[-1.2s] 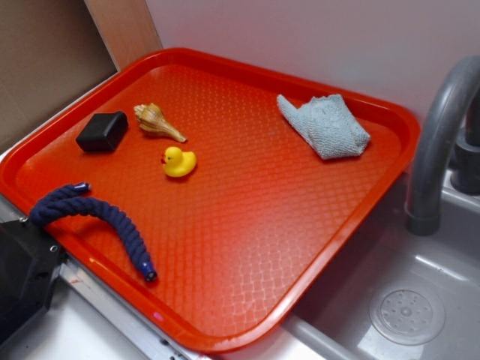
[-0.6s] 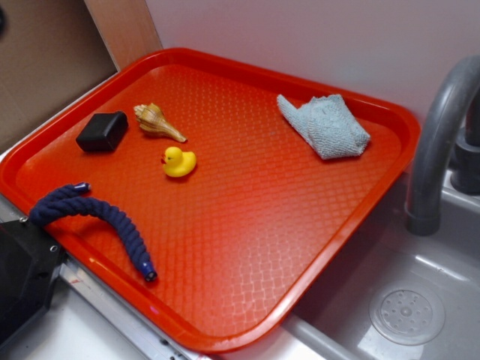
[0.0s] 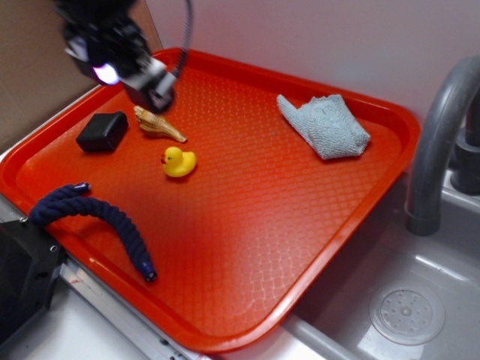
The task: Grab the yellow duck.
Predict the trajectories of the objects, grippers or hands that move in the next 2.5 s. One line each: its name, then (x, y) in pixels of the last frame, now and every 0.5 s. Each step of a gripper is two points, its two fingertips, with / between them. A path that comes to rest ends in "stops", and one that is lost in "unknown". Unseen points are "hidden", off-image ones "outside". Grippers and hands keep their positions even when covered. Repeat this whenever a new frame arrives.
yellow rubber duck: (179, 162) (179, 162) (179, 164) (179, 165) (167, 151) (145, 119)
robot's right gripper: (122, 78)/(162, 100) (164, 126)/(199, 152) (160, 160)/(193, 186) (173, 169)/(200, 193) (170, 166)/(195, 188) (139, 93)/(168, 115)

